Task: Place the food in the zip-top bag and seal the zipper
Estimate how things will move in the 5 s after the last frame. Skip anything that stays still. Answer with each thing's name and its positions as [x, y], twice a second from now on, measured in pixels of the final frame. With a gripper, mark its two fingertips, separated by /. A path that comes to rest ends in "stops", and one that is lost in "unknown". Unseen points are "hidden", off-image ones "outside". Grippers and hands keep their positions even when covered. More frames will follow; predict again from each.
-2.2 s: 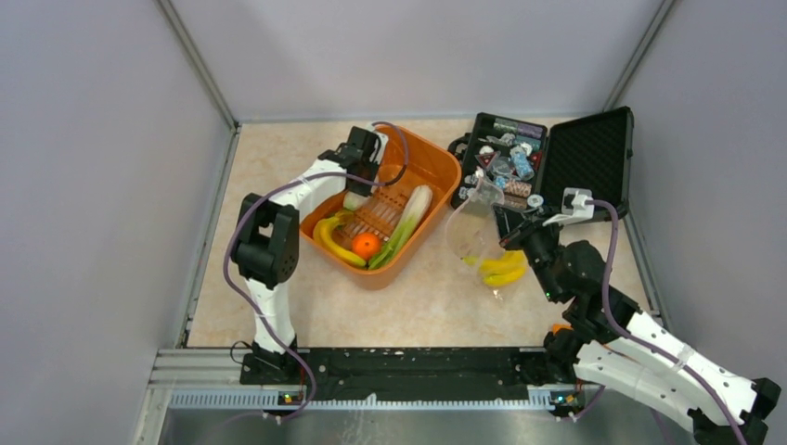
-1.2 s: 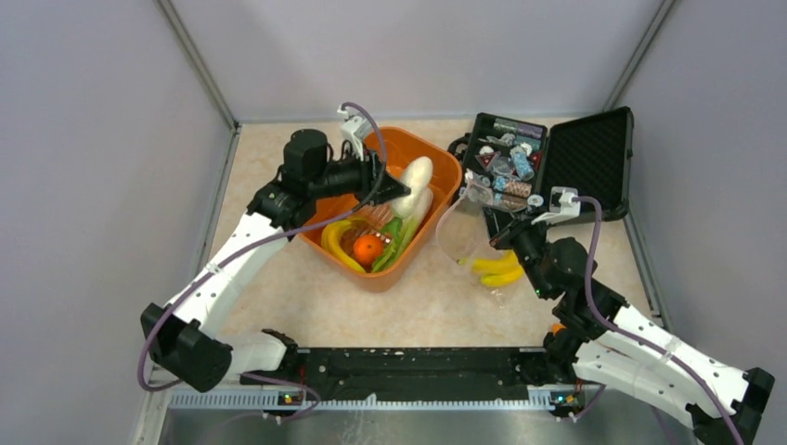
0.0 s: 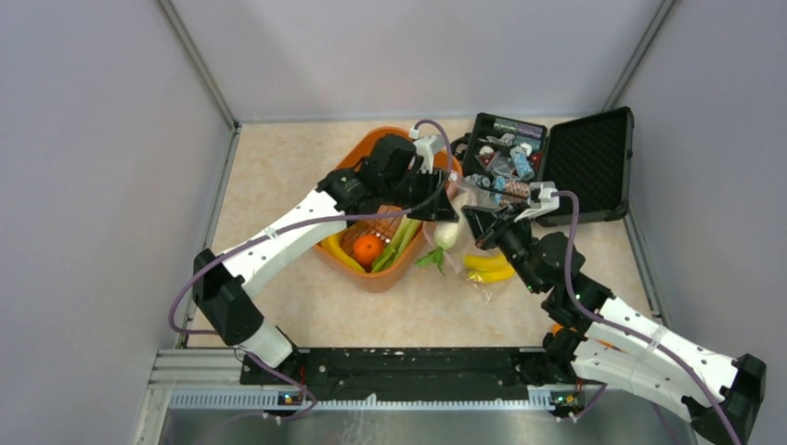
white radish with green leaves: [450, 226] [470, 230] [477, 247] [478, 247] [478, 247] [478, 247] [477, 248] [475, 251] [474, 254] [474, 254] hidden
yellow banana bunch: [341, 245] [341, 245] [341, 245] [341, 245] [344, 245] [367, 235] [374, 226] [396, 224] [413, 211] [418, 201] [435, 210]
round orange fruit: [368, 248] [368, 248] [368, 248] [368, 248] [371, 243] [399, 192] [405, 179] [403, 181] [403, 181] hidden [403, 181]
robot's left gripper: [447, 216]/[456, 217] [437, 202]/[462, 208] [345, 184]/[381, 190] [334, 219]/[365, 227] [349, 221]/[358, 224] [352, 204]/[352, 204] [346, 182]/[346, 182] [389, 178]/[389, 179] [410, 172]/[410, 172] [414, 170]/[414, 170] [447, 189]/[447, 189]
robot's right gripper: [465, 205]/[465, 205] [470, 209]/[470, 209] [482, 206]/[482, 206] [481, 207]/[481, 207] [481, 208]/[481, 208] [481, 208]/[481, 208] [479, 209]/[479, 209] [469, 210]/[469, 210] [457, 209]/[457, 209] [459, 207]/[459, 207] [452, 205]/[452, 205]

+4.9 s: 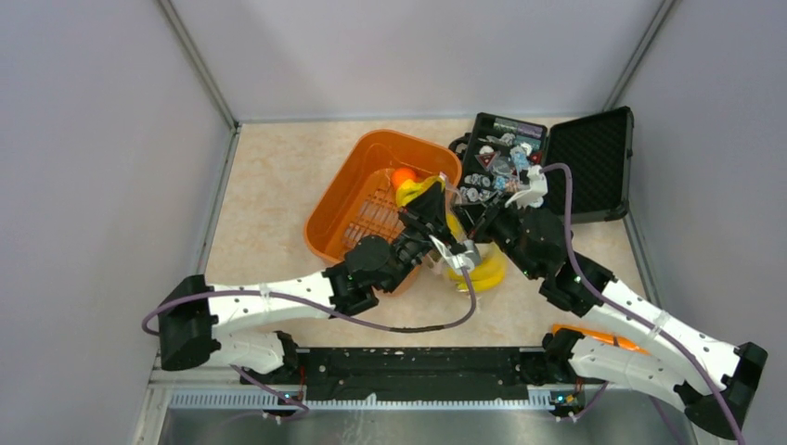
yellow banana bunch: [434, 208] [444, 224] [454, 244] [486, 241] [484, 262] [486, 260] [487, 258] [486, 258] stops
yellow banana bunch: [482, 273] [482, 273] [475, 270] [510, 264] [514, 280] [515, 280] [515, 279] [514, 279] stops
round orange fruit: [403, 181] [403, 181] [403, 181] [403, 181] [403, 181] [403, 181] [404, 182] [405, 184] [399, 177] [394, 171] [420, 206]
clear zip-top bag: [471, 242] [469, 242] [461, 243] [495, 237] [487, 255] [490, 255] [491, 253] [490, 253] [488, 253] stops
robot's left gripper: [443, 186]/[443, 187] [443, 178]/[463, 208] [374, 153]/[413, 185] [360, 175]/[396, 195] [353, 195]/[386, 208] [369, 198]/[400, 206] [380, 170]/[410, 174] [388, 171]/[416, 175] [396, 179]/[417, 182] [383, 174]/[405, 179] [419, 208]/[435, 223]
robot's right gripper: [454, 205]/[454, 205] [453, 206]/[453, 206] [461, 202]/[461, 202] [509, 181]/[509, 181] [472, 212]/[472, 212] [483, 210]/[483, 210] [485, 206]/[485, 206] [481, 206]/[481, 206] [474, 207]/[474, 207] [476, 208]/[476, 208] [469, 212]/[469, 212]

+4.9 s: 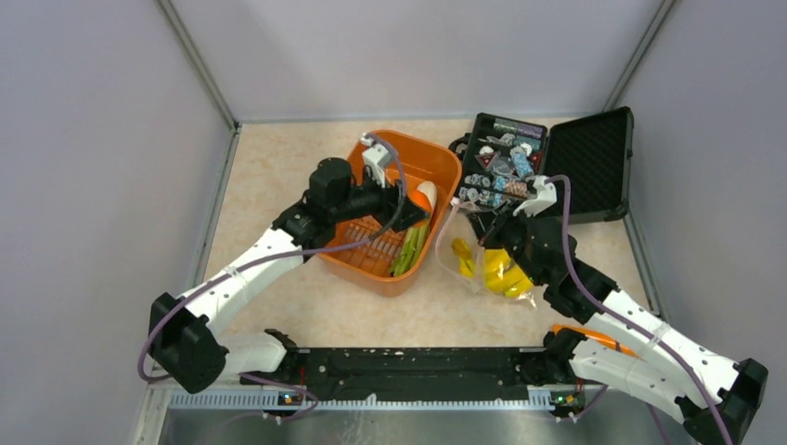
orange plastic basket: [384, 210] [384, 210] [384, 210] [384, 210] [384, 210] [384, 210] [384, 210] [384, 210] [384, 209] [374, 176] [378, 183]
yellow banana bunch: [481, 261] [481, 262] [476, 261] [477, 258] [476, 254] [475, 250] [476, 245] [485, 243] stops
yellow banana bunch: [509, 280] [508, 280] [499, 279] [494, 278] [497, 275] [499, 272] [496, 266] [502, 265] stops
round orange fruit: [417, 203] [443, 230] [457, 232] [456, 243] [455, 253] [454, 263] [461, 265] [476, 268] stops
green and white celery stalk: [417, 227] [417, 227] [417, 227] [417, 227] [417, 227] [417, 227] [417, 227] [418, 227] [420, 225] [405, 190] [403, 196]
robot's left gripper: [412, 200]/[429, 213] [440, 224]/[453, 242] [455, 218]/[470, 237] [460, 211]/[483, 234] [457, 211]/[477, 239] [414, 190]/[445, 211] [370, 202]/[402, 214] [376, 246]/[402, 260] [378, 264]/[404, 277] [363, 220]/[393, 225] [378, 225]/[403, 231]
robot's right gripper: [469, 211]/[469, 211] [468, 214]/[468, 214] [466, 212]/[466, 212] [474, 210]/[474, 210] [491, 209]/[491, 209] [478, 208]/[478, 208] [505, 210]/[505, 210] [505, 212]/[505, 212] [504, 210]/[504, 210] [507, 210]/[507, 210] [510, 209]/[510, 209]

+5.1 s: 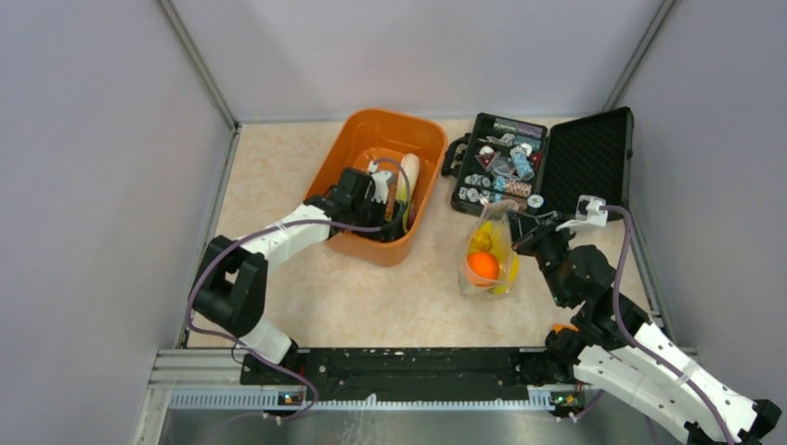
orange plastic basket: [379, 186] [395, 247] [394, 247] [391, 246] [391, 246] [391, 245] [390, 242] [389, 240] stops
round orange fruit: [482, 267] [487, 266] [500, 266] [515, 277] [514, 279] [516, 283] stops
green and white celery stalk: [403, 198] [423, 263] [423, 263] [421, 261] [421, 261] [421, 261] [407, 258] [393, 256] stops
clear zip-top bag: [491, 251] [494, 250] [499, 251] [513, 256] [513, 257] stops
robot's left gripper: [381, 234]/[406, 241] [385, 258]/[409, 277] [363, 187]/[392, 195] [375, 160]/[399, 174] [411, 204]/[427, 216] [422, 269]/[439, 274] [412, 266]/[432, 273] [356, 247]/[378, 253] [407, 242]/[428, 247] [411, 271]/[434, 278] [429, 273]/[435, 275]
robot's right gripper: [509, 209]/[509, 209] [517, 208]/[517, 208] [543, 220]/[543, 220] [567, 235]/[567, 235] [549, 220]/[549, 220] [533, 219]/[533, 219] [535, 222]/[535, 222] [541, 226]/[541, 226] [540, 226]/[540, 226] [539, 226]/[539, 226] [533, 225]/[533, 225]

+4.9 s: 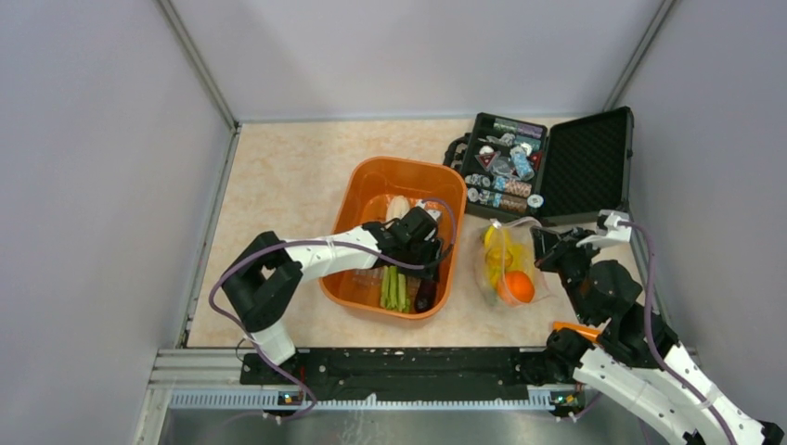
yellow banana bunch: [515, 263] [515, 263] [515, 263] [517, 269] [509, 273] [501, 273] [511, 269] [502, 267] stops
round orange fruit: [516, 288] [516, 288] [516, 288] [500, 284] [475, 278] [469, 278] [476, 276] stops
purple eggplant: [427, 283] [416, 277] [400, 252] [422, 228] [462, 225] [478, 228] [481, 240] [484, 246] [487, 248] [484, 246] [482, 242]
clear zip-top bag: [510, 262] [510, 262] [510, 262] [499, 260] [487, 258] stops
robot's left gripper: [422, 276]/[436, 280] [415, 267]/[423, 269] [402, 239]/[410, 241] [424, 217]/[431, 222] [471, 225]/[474, 234] [479, 217]/[484, 226] [472, 214]/[491, 248] [485, 223]/[496, 263] [496, 235]/[501, 274] [497, 240]/[500, 253] [484, 226]/[489, 240]
robot's right gripper: [534, 225]/[534, 225] [533, 225]/[533, 225] [533, 225]/[533, 225] [498, 222]/[498, 222] [487, 216]/[487, 216] [492, 210]/[492, 210] stops

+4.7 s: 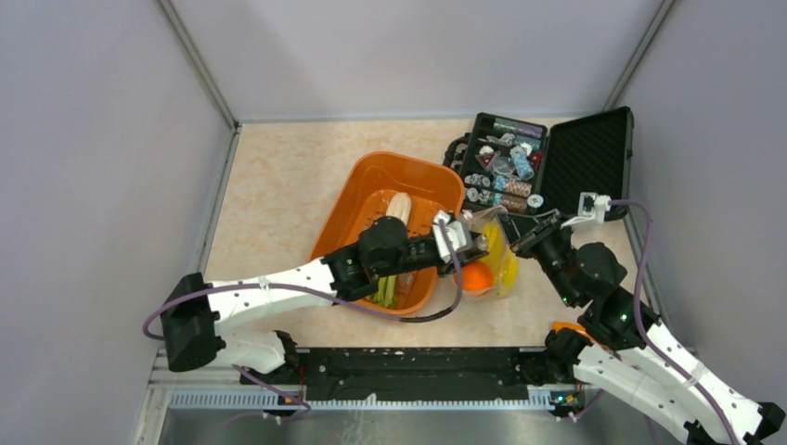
orange plastic basket: [387, 232] [387, 232] [387, 232] [387, 232] [387, 232] [387, 232] [386, 226] [378, 199] [369, 179] [357, 184] [354, 186]
yellow banana bunch: [491, 250] [488, 251] [484, 252] [477, 253] [474, 254] [481, 254] [487, 254] [495, 252] [501, 251] stops
round orange fruit: [475, 278] [476, 279] [477, 281] [475, 284] [480, 288] [489, 288] [496, 287] [499, 285] stops
green and white celery stalk: [390, 250] [390, 250] [390, 250] [390, 250] [390, 250] [390, 250] [388, 242] [378, 208] [368, 183] [355, 189] [352, 191]
purple eggplant: [481, 245] [483, 239] [485, 238] [486, 243] [492, 246] [498, 247] [504, 248] [510, 246] [514, 245] stops
clear zip-top bag: [486, 253] [485, 254] [483, 255] [481, 257] [484, 260] [491, 260] [498, 260] [503, 258] stops
robot's left gripper: [484, 239]/[488, 252] [487, 217]/[494, 231] [485, 219]/[498, 239] [463, 209]/[484, 248] [375, 226]/[407, 245] [357, 282]/[388, 296] [361, 302]/[388, 314] [371, 272]/[372, 272] [326, 202]/[344, 201] [298, 194]/[329, 188] [290, 179]/[322, 167]
robot's right gripper: [498, 211]/[498, 211] [497, 211]/[497, 211] [495, 212]/[495, 212] [503, 212]/[503, 212] [507, 219]/[507, 219] [508, 220]/[508, 220] [513, 217]/[513, 217] [522, 213]/[522, 213] stops

